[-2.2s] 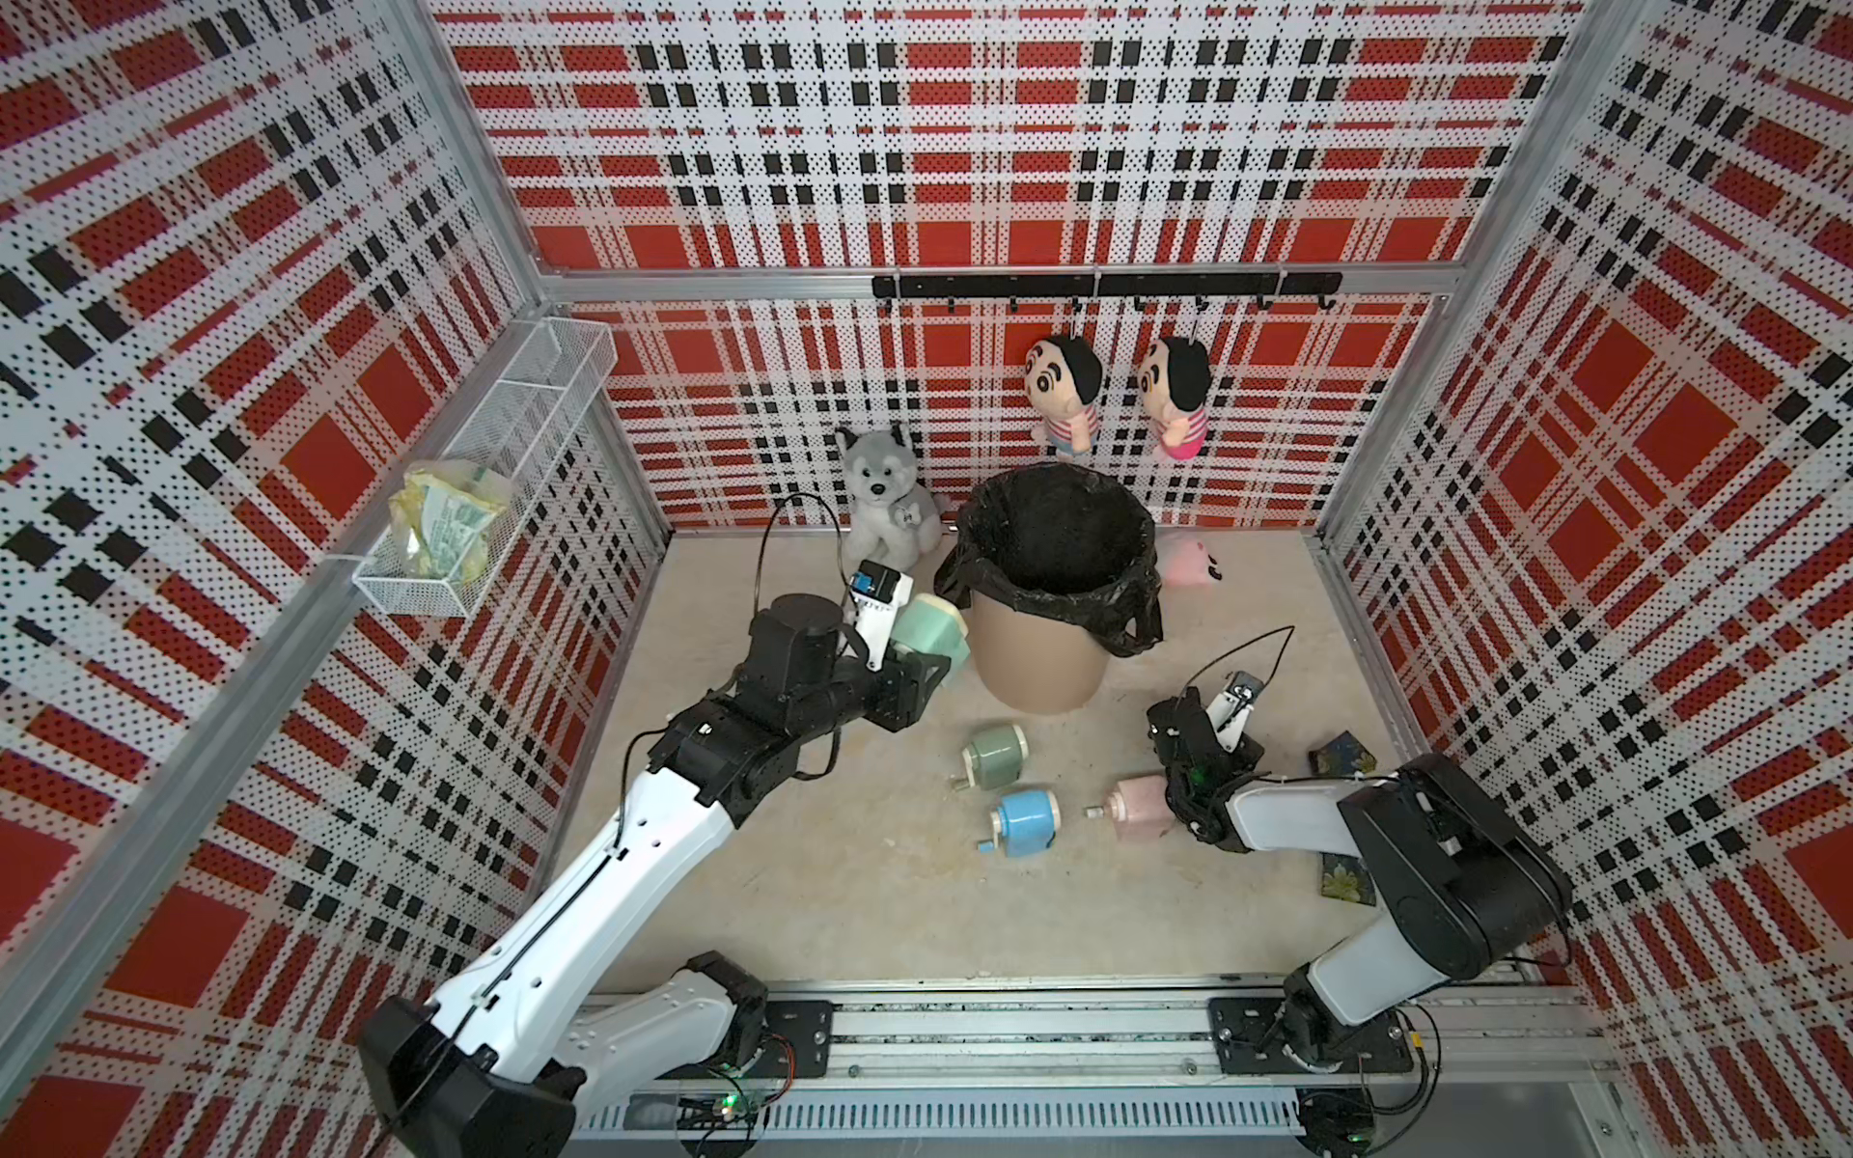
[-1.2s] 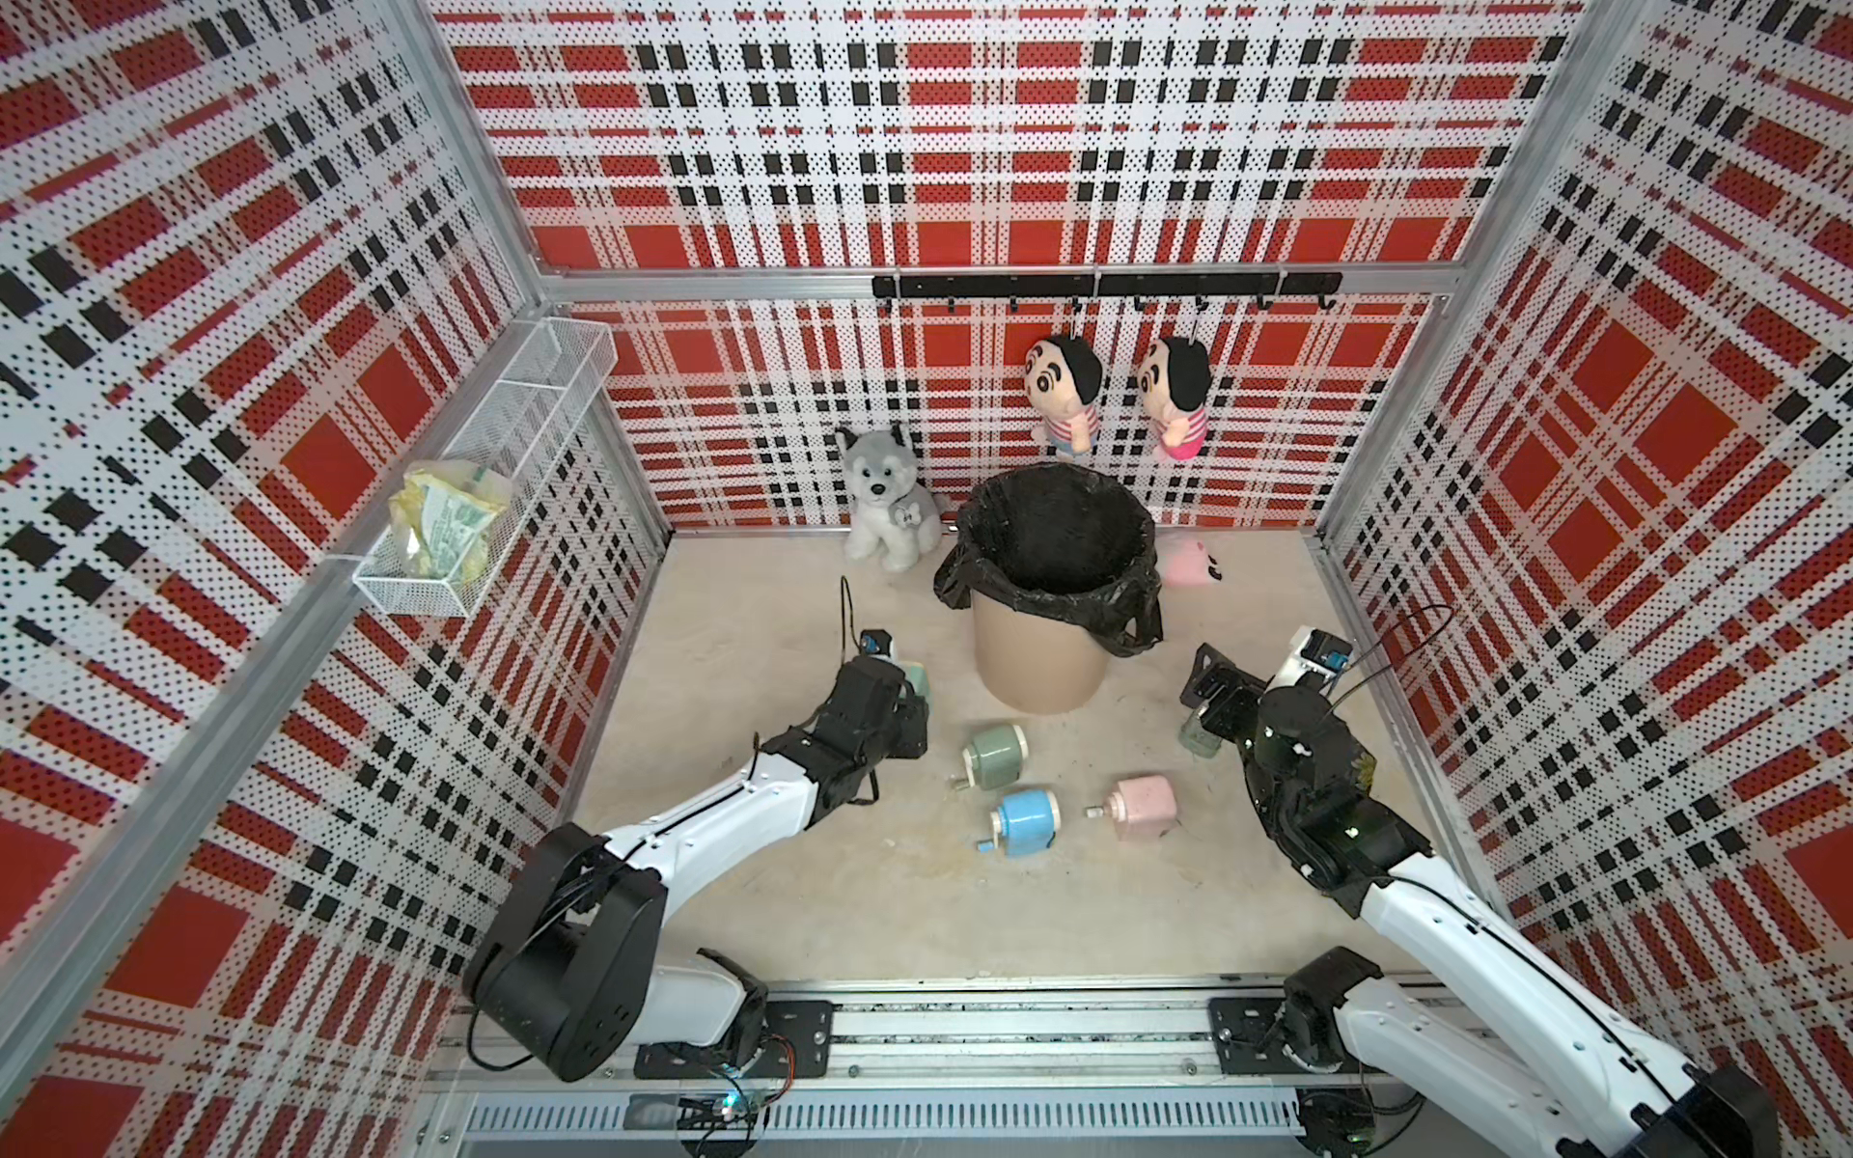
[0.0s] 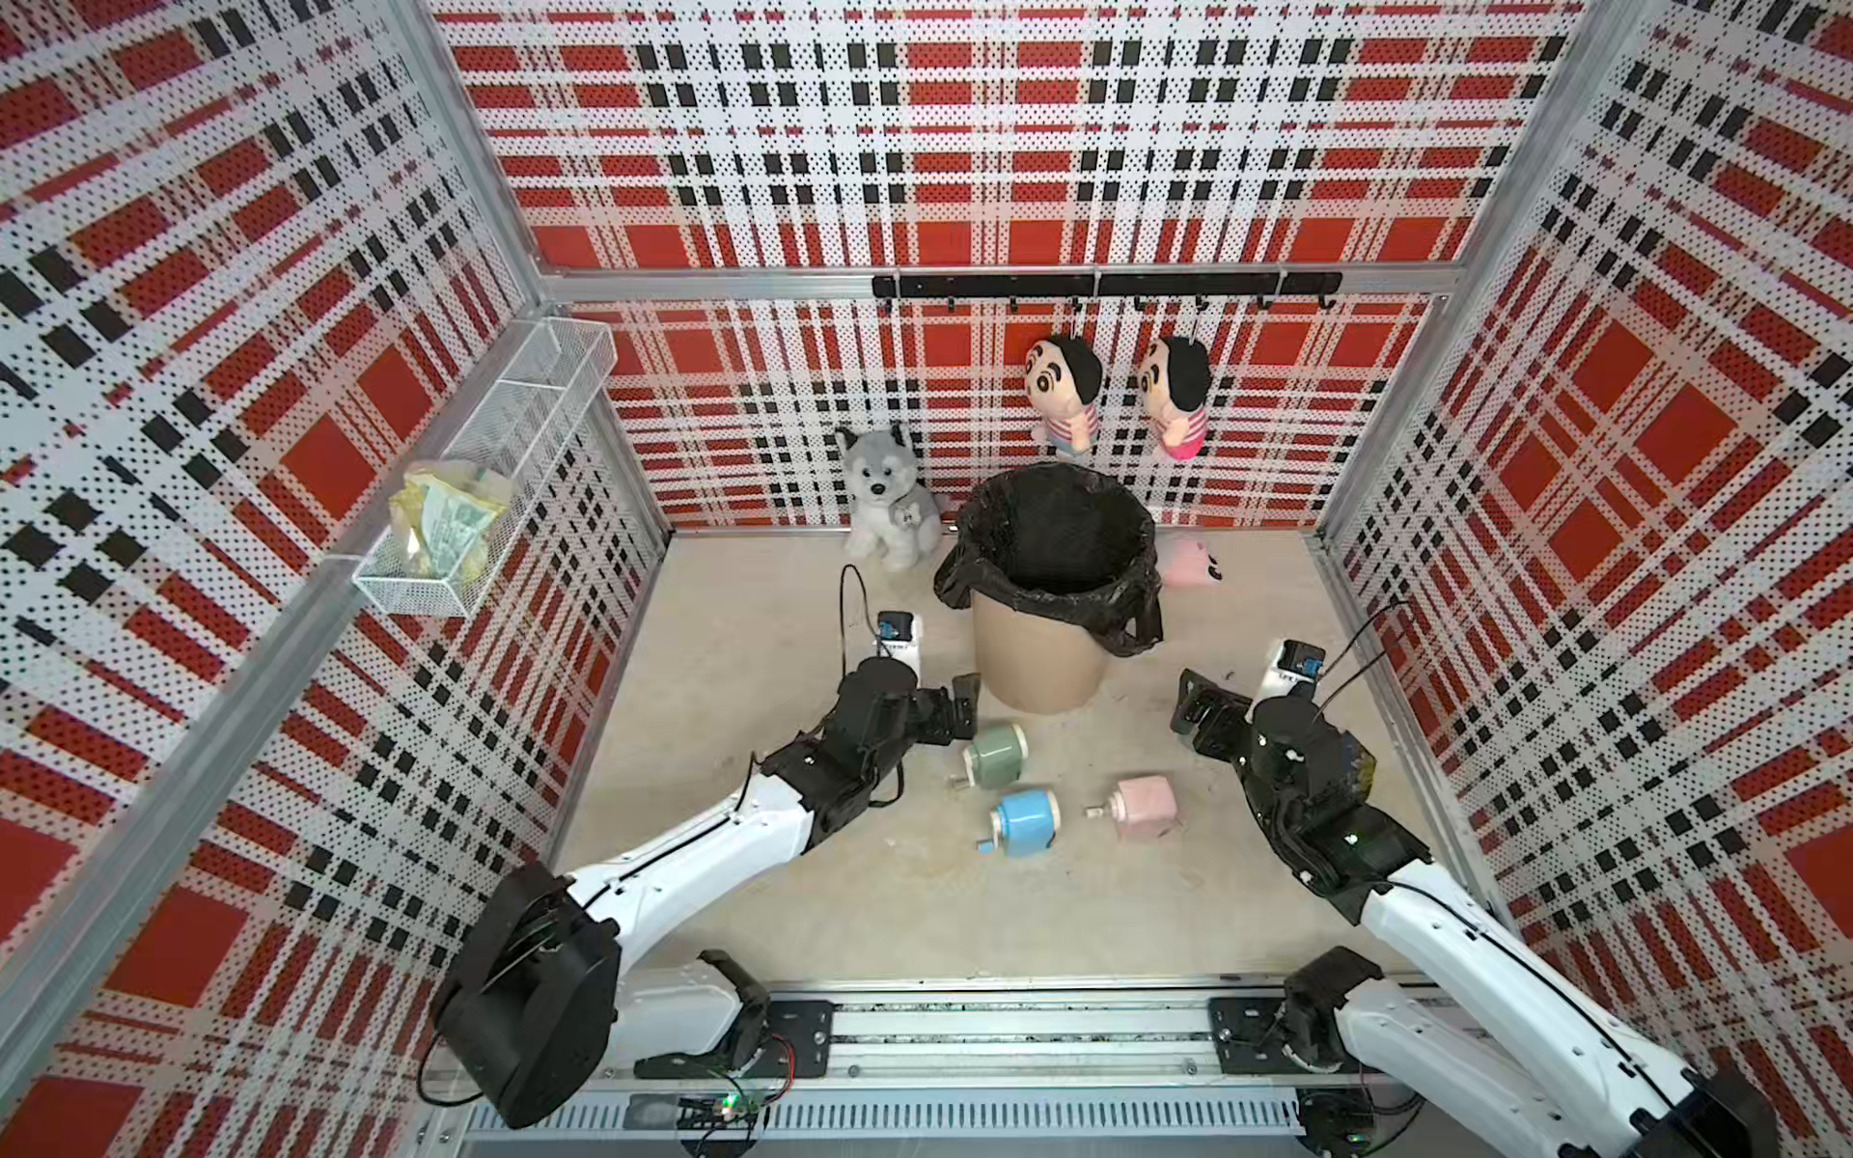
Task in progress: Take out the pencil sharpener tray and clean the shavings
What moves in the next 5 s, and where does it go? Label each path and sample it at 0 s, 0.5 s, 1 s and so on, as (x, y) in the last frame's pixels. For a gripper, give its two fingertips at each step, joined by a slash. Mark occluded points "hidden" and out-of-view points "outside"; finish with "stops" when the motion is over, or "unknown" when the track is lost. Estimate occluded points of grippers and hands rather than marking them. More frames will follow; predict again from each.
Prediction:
sage green pencil sharpener: (993, 756) (995, 756) (1003, 756) (1007, 756) (1007, 753) (1010, 752) (1012, 751) (1013, 750) (1012, 748) (1016, 735) (1048, 721)
robot's left gripper: (907, 676)/(977, 680) (966, 727)/(1026, 744) (983, 748)/(1028, 764) (974, 757)/(1025, 776) (981, 746)/(1031, 767) (983, 751)/(1030, 772) (972, 760)/(1025, 784) (979, 761)/(1031, 786) (987, 755)/(1033, 777) (989, 744)/(1027, 762) (1026, 728)/(1067, 756)
robot's right gripper: (1185, 674)/(1256, 697) (1189, 676)/(1261, 699) (1196, 681)/(1270, 703) (1194, 688)/(1268, 710) (1192, 688)/(1267, 710) (1188, 692)/(1262, 713) (1184, 695)/(1258, 715) (1183, 695)/(1257, 715) (1179, 698)/(1253, 717) (1174, 695)/(1245, 713) (1144, 645)/(1212, 648)

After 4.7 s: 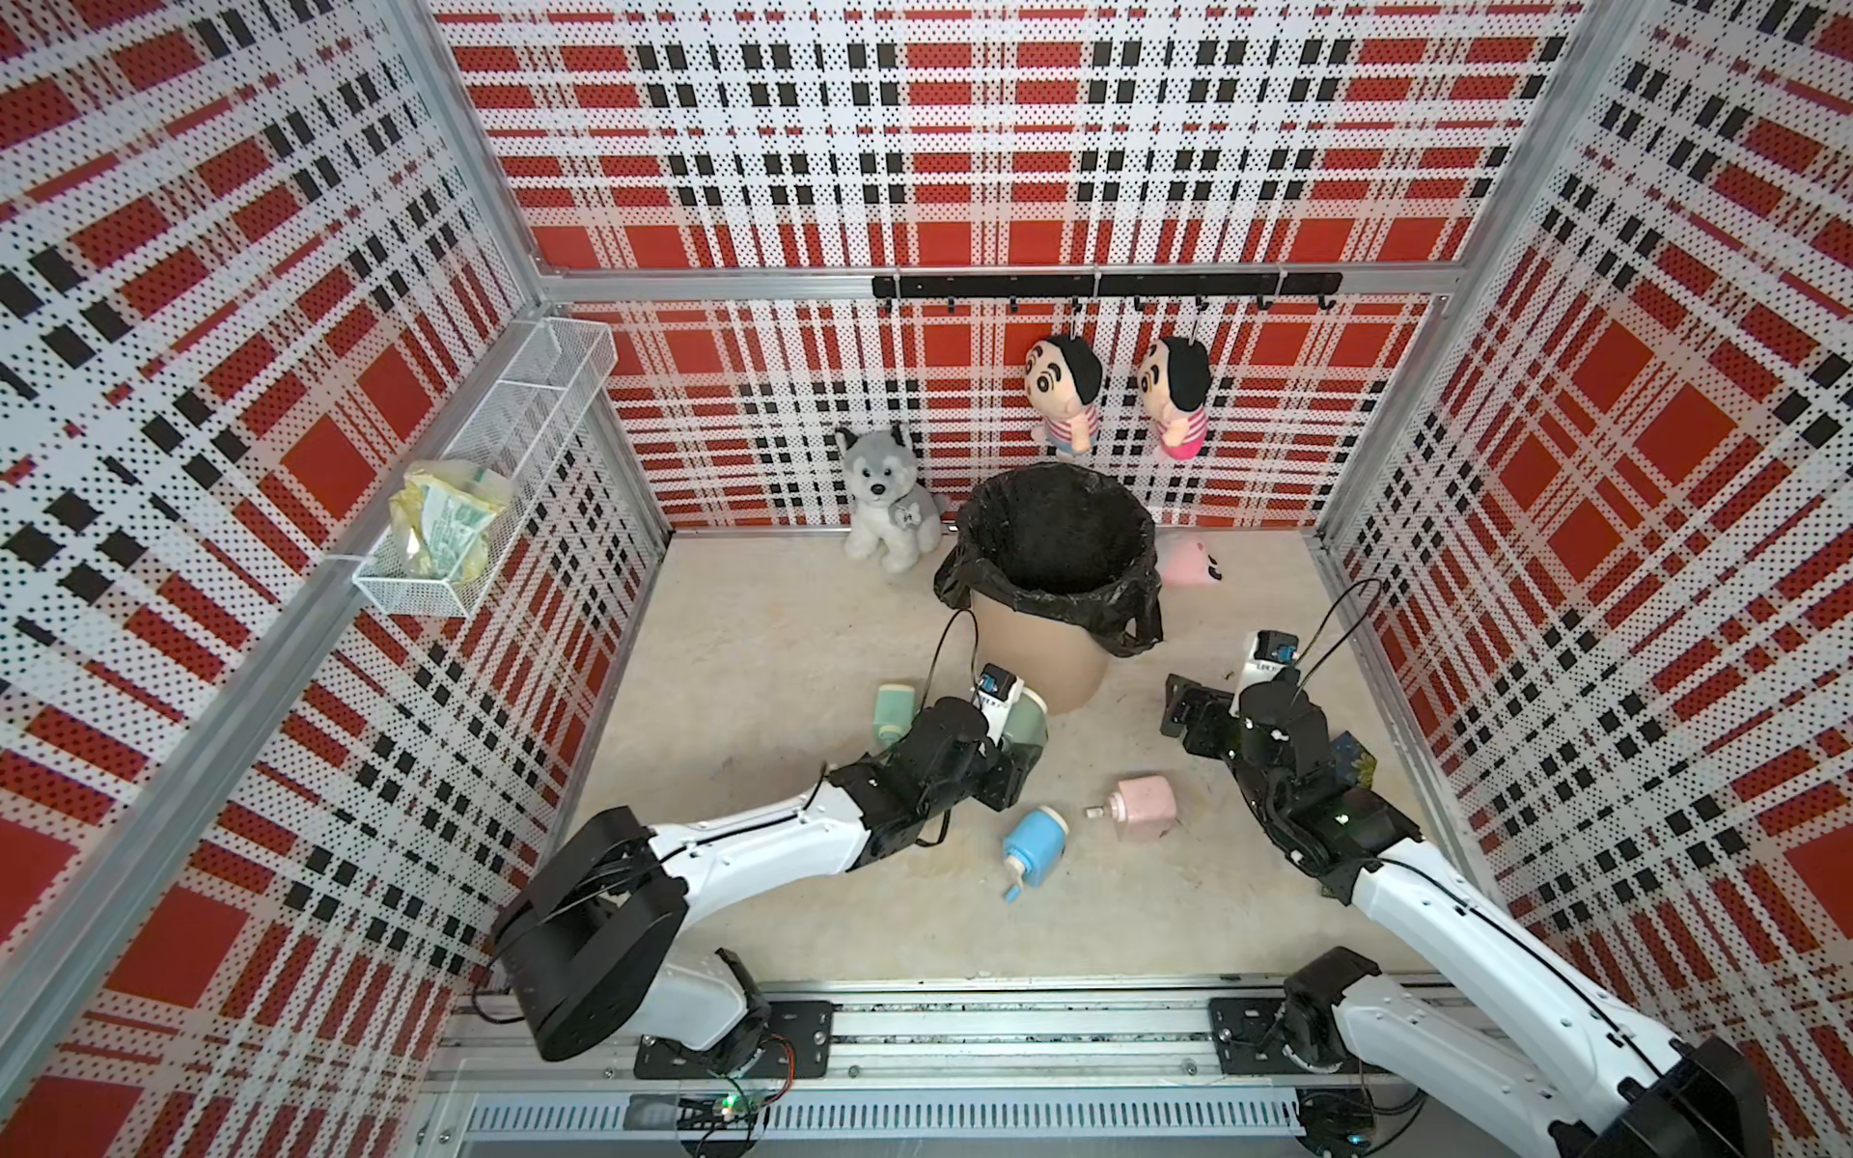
sage green pencil sharpener: (1019, 727) (1034, 702) (993, 661) (994, 679) (1000, 687) (1002, 689) (999, 691) (999, 694) (1001, 692) (997, 688) (987, 670)
clear grey shavings tray: hidden hidden hidden hidden hidden hidden hidden hidden hidden (1039, 702) (1055, 658)
robot's left gripper: (1000, 733)/(1039, 754) (1011, 687)/(1055, 714) (980, 676)/(1020, 704) (994, 690)/(1027, 726) (998, 698)/(1029, 735) (1001, 703)/(1030, 740) (1001, 707)/(1028, 744) (1002, 708)/(1026, 746) (1006, 707)/(1029, 745) (1001, 708)/(1025, 745) (989, 678)/(1015, 717)
robot's right gripper: (1170, 679)/(1242, 694) (1123, 611)/(1186, 601) (1097, 611)/(1105, 584) (1062, 702)/(1052, 657) (1062, 729)/(1036, 682) (1037, 734)/(1012, 692) (1037, 736)/(1012, 696) (1040, 734)/(1017, 700) (1048, 726)/(1025, 693) (1061, 712)/(1040, 679) (1077, 662)/(1062, 633)

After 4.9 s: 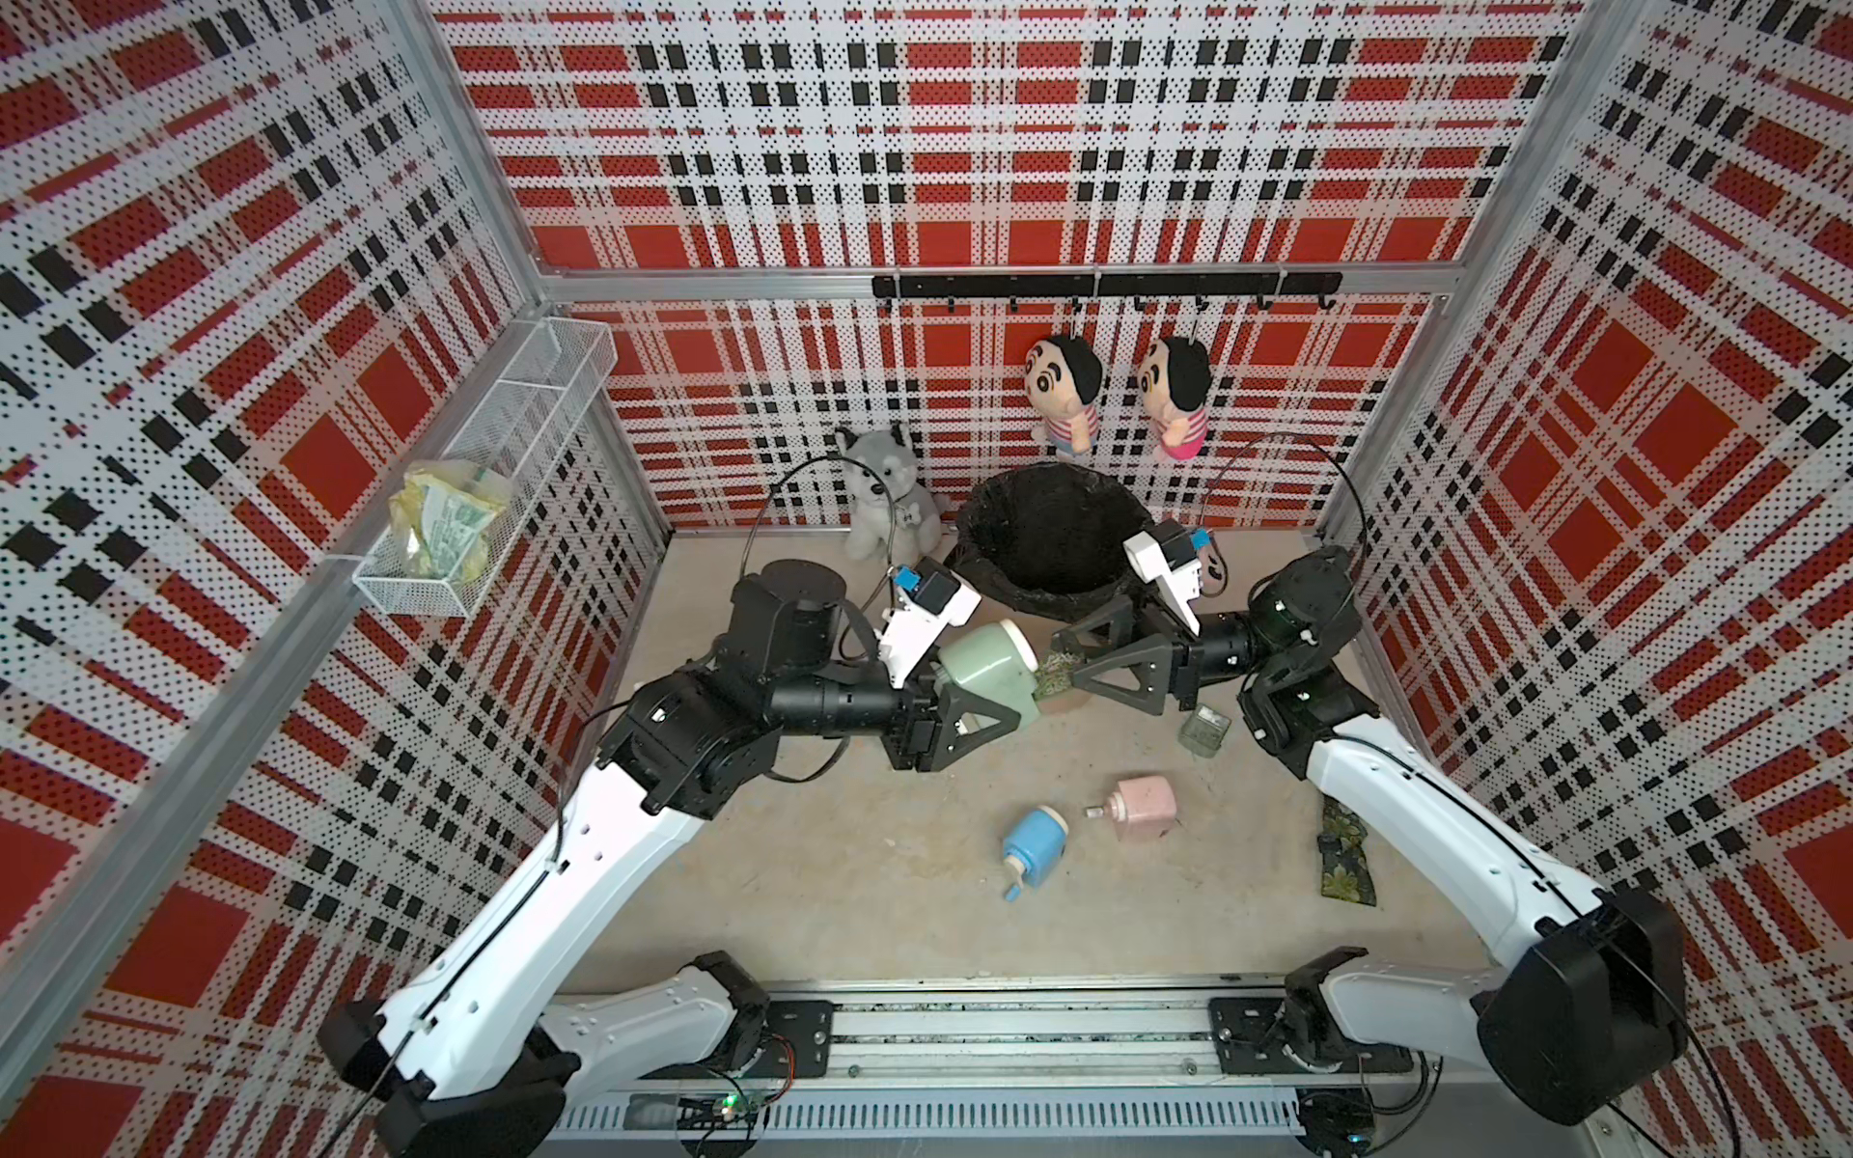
sage green pencil sharpener: (987, 672) (985, 662) (978, 656) (969, 651) (963, 648) (962, 648) (966, 644) (966, 641) (958, 644) (952, 660) (950, 677)
clear grey shavings tray: (1051, 675) (1073, 590) (1083, 560) (1090, 543) (1099, 520) (1106, 494) (1093, 491) (1083, 492) (1112, 484) (1178, 524) (1222, 628)
robot's left gripper: (990, 686)/(1016, 723) (988, 673)/(1013, 712) (984, 670)/(1012, 709) (974, 675)/(1003, 713) (947, 658)/(986, 689) (951, 658)/(990, 687) (954, 657)/(993, 685) (954, 656)/(994, 683) (940, 651)/(982, 675) (936, 674)/(978, 694) (932, 693)/(974, 710)
robot's right gripper: (1073, 674)/(1055, 642) (1094, 599)/(1087, 582) (1091, 519)/(1103, 524) (1106, 514)/(1116, 540) (1112, 505)/(1109, 544) (1125, 470)/(1113, 514) (1116, 487)/(1097, 530) (1108, 478)/(1089, 521) (1102, 482)/(1096, 521) (1182, 486)/(1201, 514) (1231, 622)/(1266, 647)

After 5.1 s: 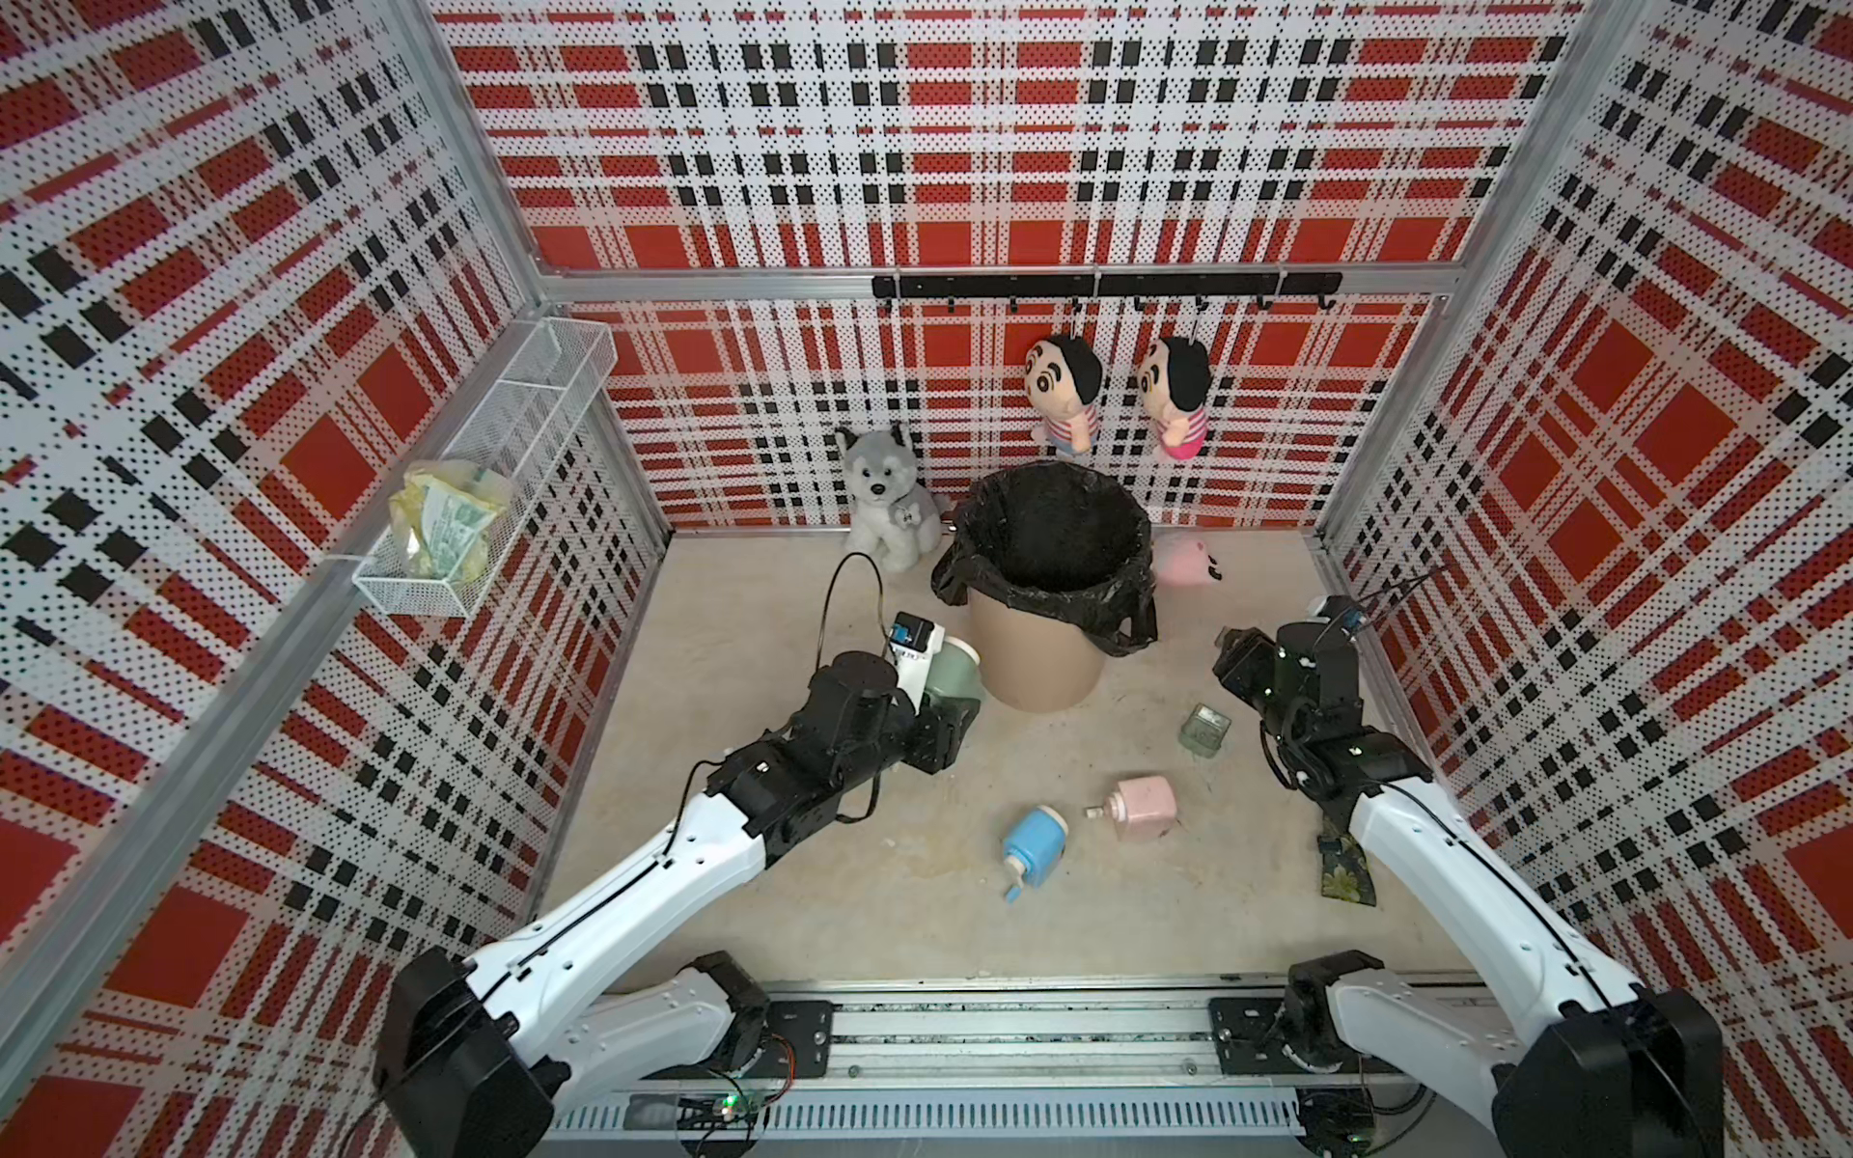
sage green pencil sharpener: (950, 680) (964, 718) (951, 732) (941, 744) stops
clear grey shavings tray: (1231, 648) (1210, 663) hidden hidden hidden hidden hidden (1187, 669) stops
robot's left gripper: (934, 691)/(977, 708) (945, 733)/(987, 747) (922, 743)/(963, 755) (918, 757)/(958, 768) (916, 755)/(956, 763) (908, 755)/(957, 763) (904, 744)/(967, 755) (928, 735)/(999, 757) (989, 827)/(1053, 874) (1001, 843)/(1062, 893) (1011, 826)/(1064, 868)
robot's right gripper: (1231, 635)/(1267, 660) (1211, 649)/(1245, 674) (1197, 645)/(1231, 668) (1183, 636)/(1220, 657) (1174, 634)/(1211, 656) (1172, 656)/(1214, 680) (1182, 621)/(1230, 652) (1196, 623)/(1248, 654) (1197, 633)/(1253, 661) stops

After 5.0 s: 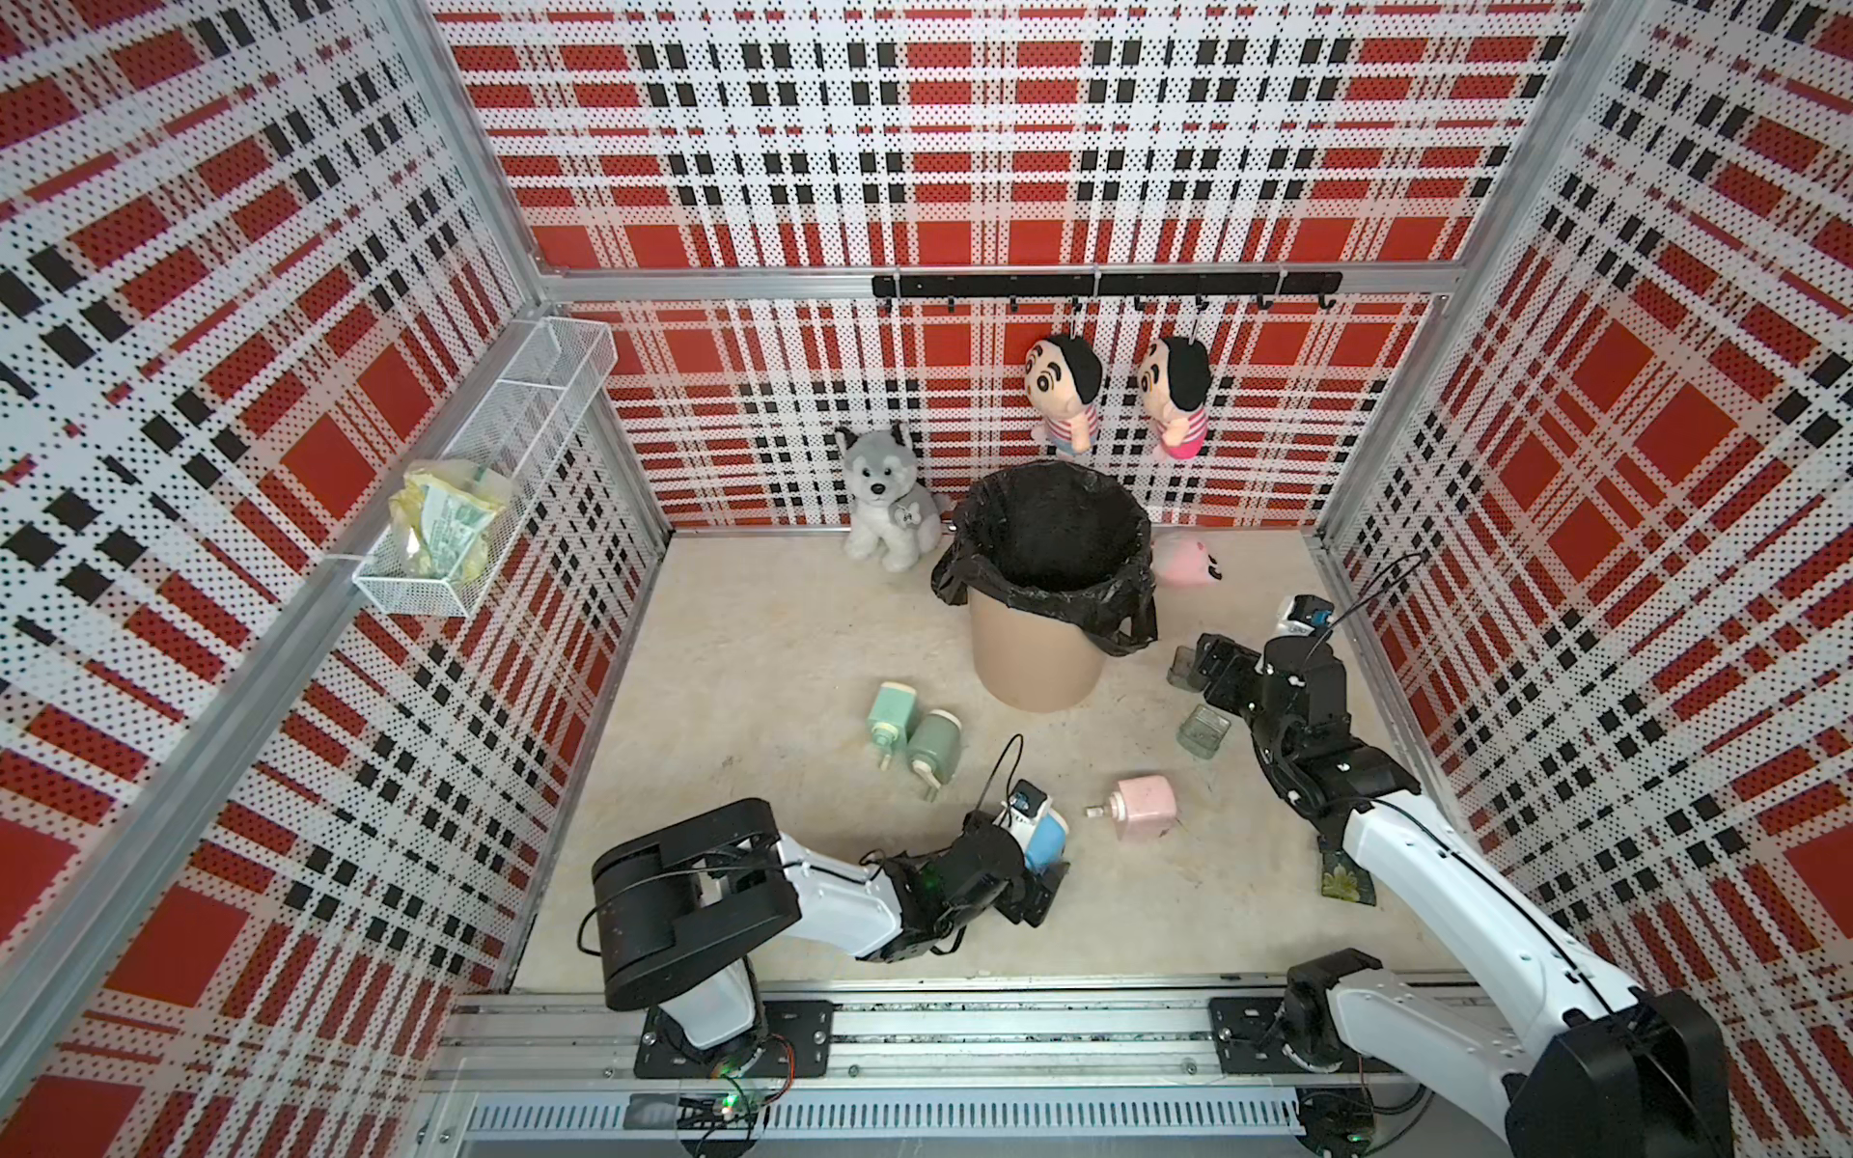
blue pencil sharpener: (1034, 845) (1037, 845) (1041, 822) (1030, 730) (1021, 656) (1014, 648) (1007, 640) stops
robot's left gripper: (1011, 826)/(1064, 868) (1017, 832)/(1061, 867) (1033, 813)/(1071, 843) (1053, 683)/(1098, 715) (1017, 658)/(1055, 690) (1014, 632)/(1045, 667) (1016, 649)/(1044, 684) stops
robot's right gripper: (1202, 639)/(1262, 664) (1204, 639)/(1263, 664) (1200, 631)/(1257, 654) (1145, 563)/(1192, 567) (1125, 598)/(1127, 576) (1095, 645)/(1072, 611) (1061, 665)/(1035, 631) (1044, 675)/(1023, 646) stops

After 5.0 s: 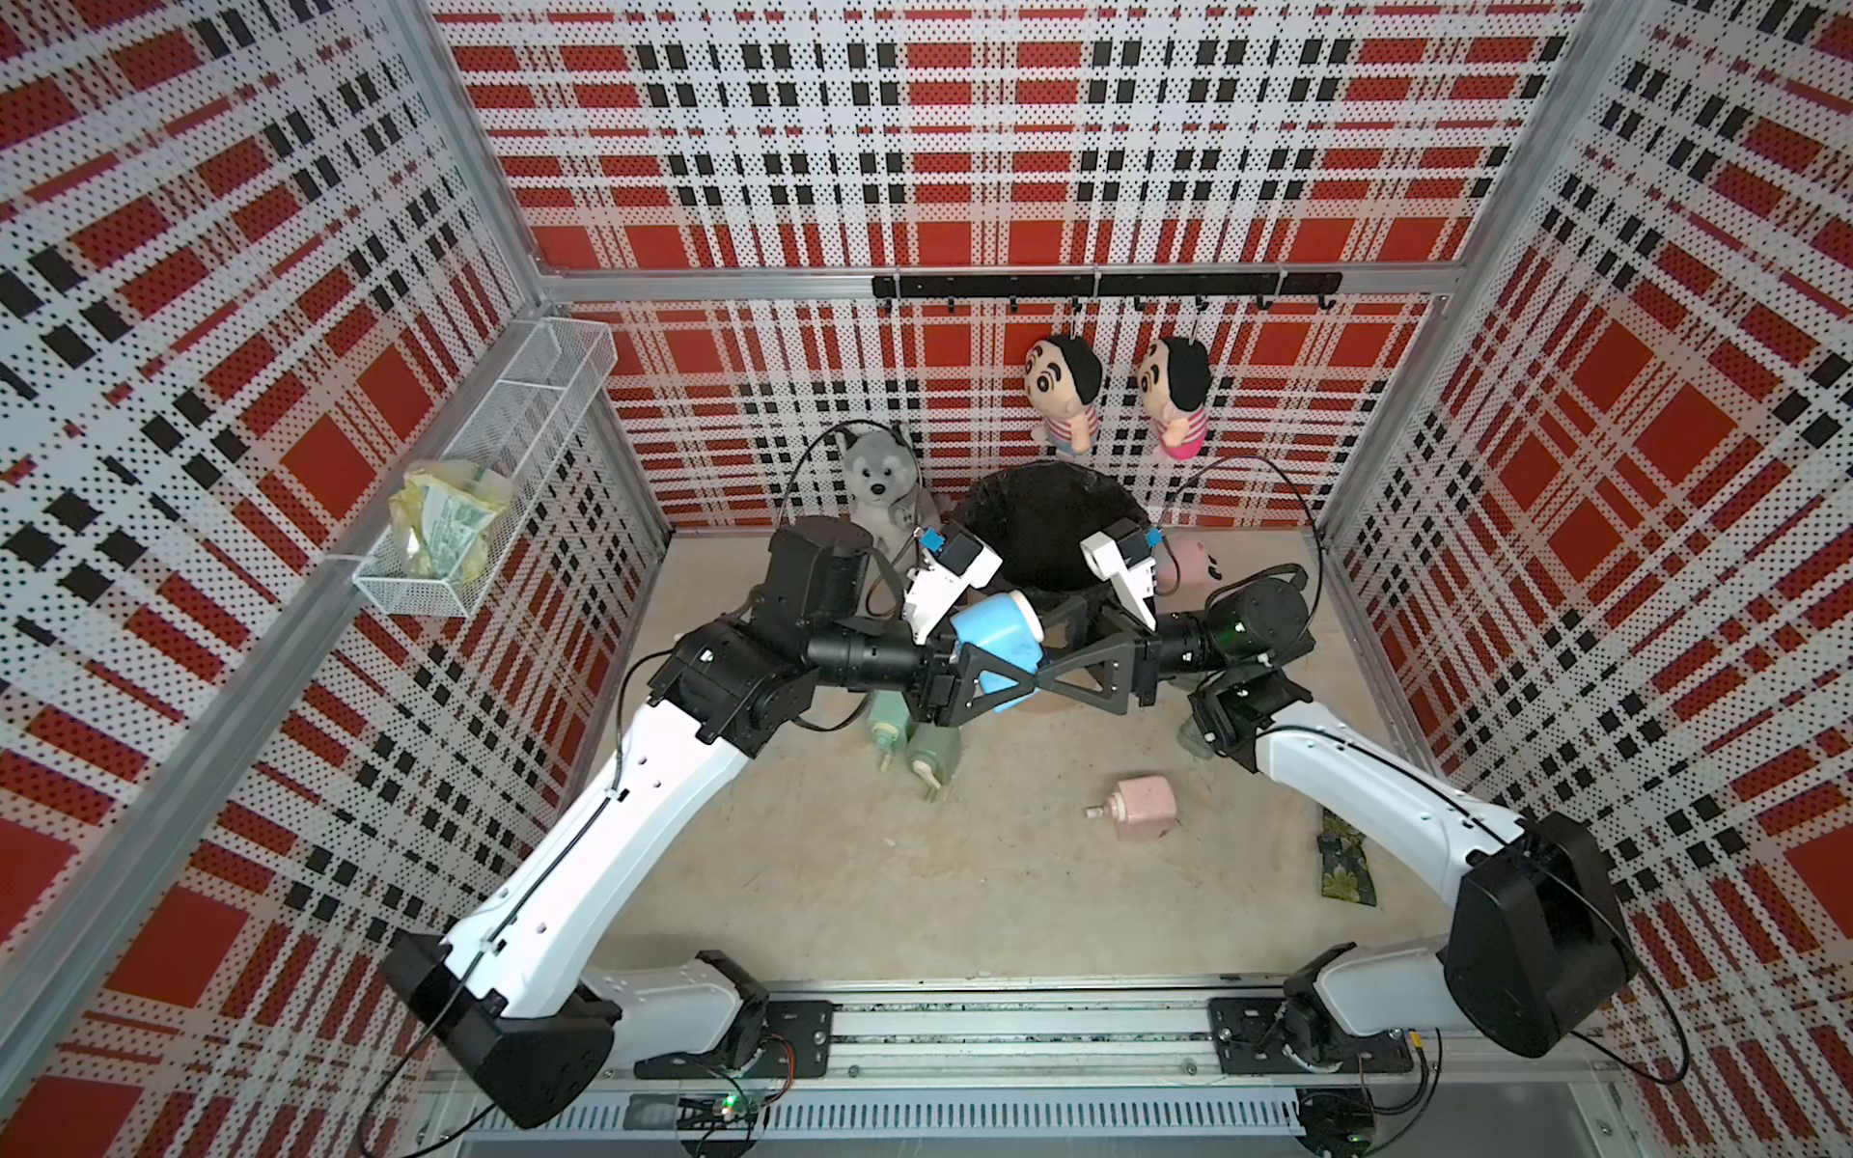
clear bluish shavings tray: hidden hidden hidden (1071, 608) (1088, 548) (1097, 518) (1099, 517) (1081, 508) (1085, 497) stops
robot's left gripper: (1008, 651)/(1031, 683) (1007, 652)/(1029, 684) (1007, 645)/(1030, 677) (998, 636)/(1023, 668) (976, 617)/(1010, 645) (975, 633)/(1014, 660) stops
robot's right gripper: (1037, 678)/(1011, 646) (1036, 677)/(1015, 648) (1065, 649)/(1045, 621) (1101, 609)/(1085, 588) (1113, 536)/(1104, 530) (1108, 510)/(1113, 529) (1125, 501)/(1119, 537) (1103, 475)/(1091, 517) (1117, 482)/(1098, 525) (1099, 493)/(1078, 536) (1118, 466)/(1102, 507)

